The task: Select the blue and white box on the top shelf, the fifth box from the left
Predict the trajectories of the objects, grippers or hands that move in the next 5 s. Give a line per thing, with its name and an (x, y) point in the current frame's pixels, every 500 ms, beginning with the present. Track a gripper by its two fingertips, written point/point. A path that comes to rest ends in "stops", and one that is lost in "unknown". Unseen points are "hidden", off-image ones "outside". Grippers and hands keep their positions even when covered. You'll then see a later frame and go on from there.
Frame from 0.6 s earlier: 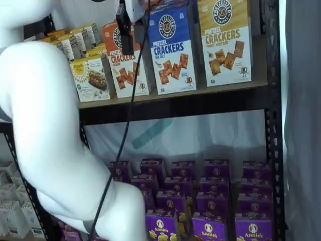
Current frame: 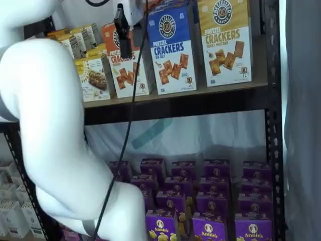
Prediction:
robot gripper: (126, 58)/(138, 46) (124, 42)/(136, 29) (121, 27)/(133, 12) (132, 23)/(144, 8) (142, 21)/(153, 5) (150, 23)/(160, 8) (155, 27)/(164, 12) (157, 32)/(166, 17) (158, 34)/(166, 20) (158, 34)/(166, 21) (158, 35)/(165, 24)

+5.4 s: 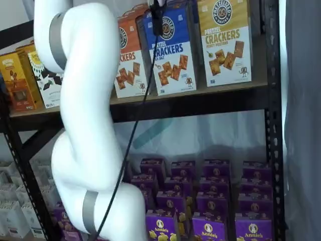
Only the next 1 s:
blue and white pretzel crackers box: (171, 51) (167, 51) (161, 49)
robot gripper: (157, 35)/(164, 25) (154, 35)/(160, 24) (146, 33)/(153, 23)

